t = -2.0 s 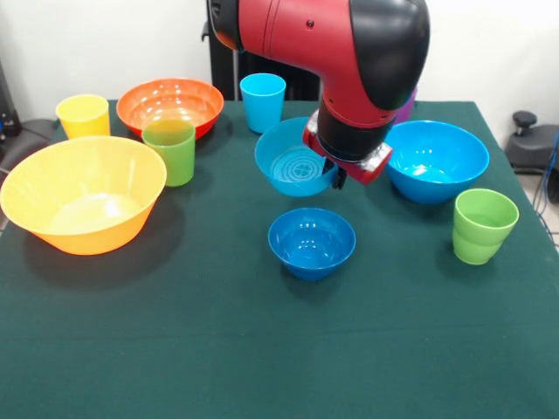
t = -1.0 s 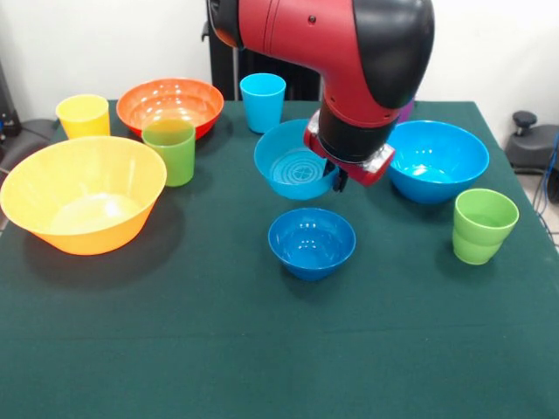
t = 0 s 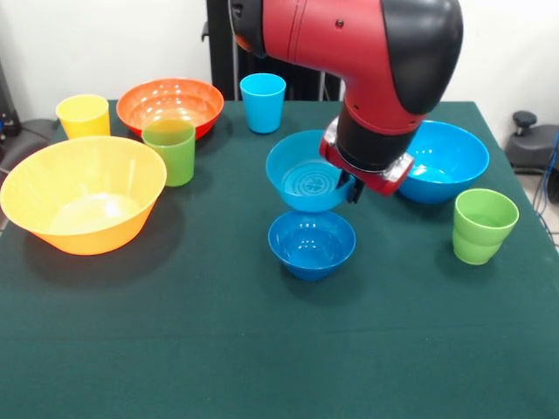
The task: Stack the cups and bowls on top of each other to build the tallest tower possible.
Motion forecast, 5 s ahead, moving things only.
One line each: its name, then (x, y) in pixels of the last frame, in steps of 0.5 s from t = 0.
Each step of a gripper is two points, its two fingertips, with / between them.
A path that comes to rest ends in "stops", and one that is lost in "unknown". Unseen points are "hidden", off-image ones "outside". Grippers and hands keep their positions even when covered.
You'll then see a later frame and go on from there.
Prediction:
light blue translucent bowl: (311, 171) (314, 177) (314, 180) (317, 192) (313, 200) (308, 201) (305, 199) (305, 202) (305, 208) (302, 211) (301, 211)
small dark blue bowl: (312, 243) (309, 241) (309, 239) (310, 237) (305, 238) (300, 242) (299, 243) (298, 244) stops
gripper: (348, 201)/(348, 201) (349, 209)/(349, 209) (349, 216)/(349, 216) (351, 227)/(351, 227) (352, 231)/(352, 231) (346, 231)/(346, 231) (344, 230)/(344, 230) (344, 233)/(344, 233) (344, 242)/(344, 242) stops

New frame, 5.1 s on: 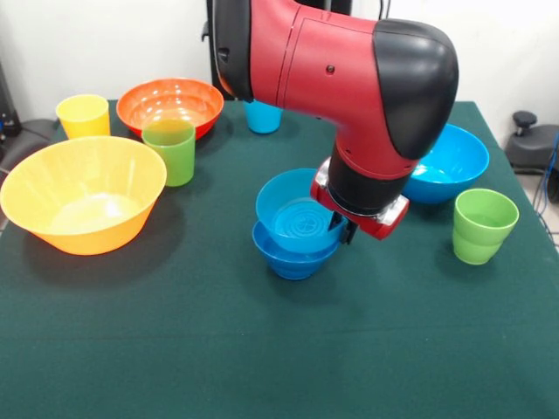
light blue translucent bowl: (300, 211) (293, 212) (292, 212) (292, 212) (292, 212) (292, 212) (294, 214) (293, 215) (289, 216) stops
small dark blue bowl: (294, 244) (288, 244) (287, 244) (287, 244) (287, 244) (288, 243) (291, 240) (290, 239) (287, 237) stops
gripper: (341, 242)/(341, 242) (335, 243)/(335, 243) (333, 243)/(333, 243) (333, 243)/(333, 243) (333, 243)/(333, 243) (333, 243)/(333, 243) (336, 244)/(336, 244) (336, 245)/(336, 245) (331, 247)/(331, 247) (326, 246)/(326, 246) (326, 246)/(326, 246)

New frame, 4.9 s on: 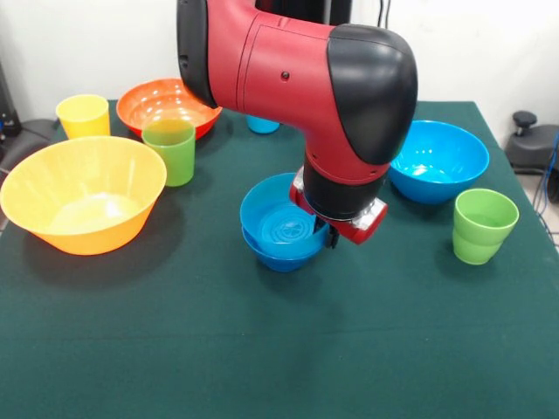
light blue translucent bowl: (285, 216) (285, 216) (285, 216) (285, 215) (285, 212) (284, 210) (281, 210) (277, 209) (279, 209) (278, 208) (273, 207)
gripper: (326, 246)/(326, 246) (326, 246)/(326, 246) (326, 246)/(326, 246) (327, 245)/(327, 245) (328, 243)/(328, 243) (328, 242)/(328, 242) (321, 241)/(321, 241) (318, 241)/(318, 241) (321, 241)/(321, 241) (321, 241)/(321, 241) (314, 239)/(314, 239)

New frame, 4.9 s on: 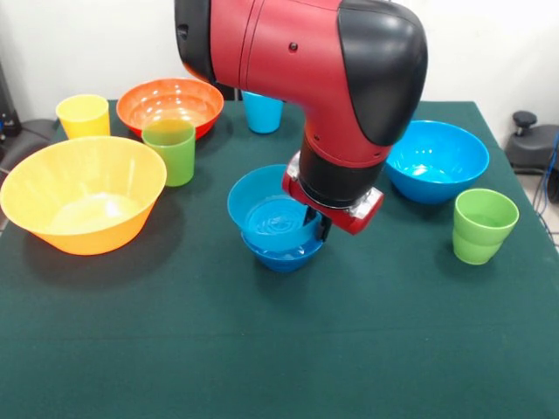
light blue translucent bowl: (274, 208) (267, 206) (267, 208) (279, 218) stops
gripper: (315, 239)/(315, 239) (308, 237)/(308, 237) (305, 236)/(305, 236) (319, 245)/(292, 227) (319, 245)/(292, 227) (319, 245)/(292, 227) (327, 236)/(299, 218) (333, 226)/(305, 207) (346, 221)/(317, 202) (367, 217)/(338, 199) (388, 205)/(358, 188)

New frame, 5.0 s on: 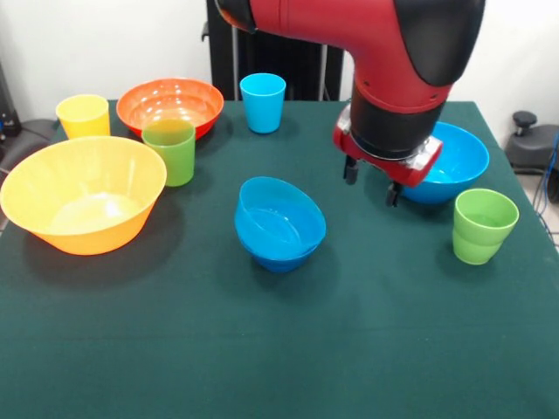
gripper: (395, 204)/(365, 187) (418, 209)/(389, 192) (447, 207)/(419, 188) (454, 192)/(426, 173) (473, 179)/(443, 160) (503, 152)/(474, 134) (518, 137)/(490, 121) (505, 136)/(478, 120) (475, 145)/(450, 128) (464, 144)/(440, 126) (450, 145)/(427, 128)

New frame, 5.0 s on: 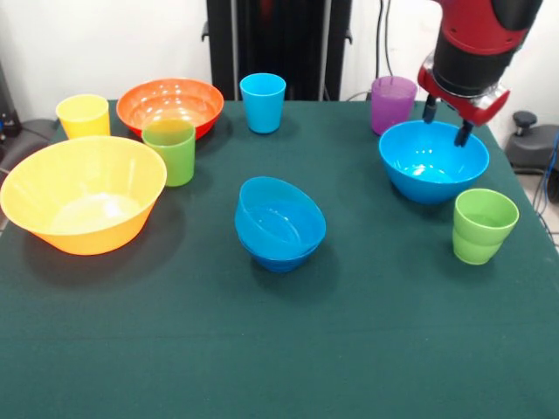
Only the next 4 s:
gripper: (455, 145)/(432, 127) (438, 148)/(416, 129) (424, 153)/(403, 135) (414, 150)/(395, 132) (402, 153)/(383, 134) (402, 159)/(383, 141) (400, 162)/(382, 144) (395, 167)/(377, 149) (393, 168)/(375, 149)

